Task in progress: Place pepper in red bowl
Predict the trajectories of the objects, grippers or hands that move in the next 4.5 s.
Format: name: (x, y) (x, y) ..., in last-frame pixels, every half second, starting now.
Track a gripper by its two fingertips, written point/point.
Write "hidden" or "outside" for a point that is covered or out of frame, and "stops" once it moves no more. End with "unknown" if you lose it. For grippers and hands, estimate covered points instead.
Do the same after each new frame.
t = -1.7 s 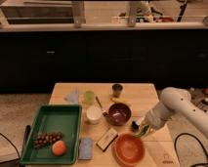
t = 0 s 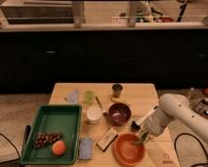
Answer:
green pepper: (142, 138) (139, 141) (137, 146) (134, 149) (132, 152) (130, 151) (129, 149) (129, 148) stops
robot's right gripper: (143, 138)/(141, 137) (140, 139)/(139, 138) (139, 144)/(137, 143) (137, 149)/(135, 148) (133, 151)/(132, 150) (130, 149)/(129, 149) (131, 147)/(129, 147) (131, 147)/(130, 146) (137, 148)/(124, 145) (144, 148)/(118, 143)

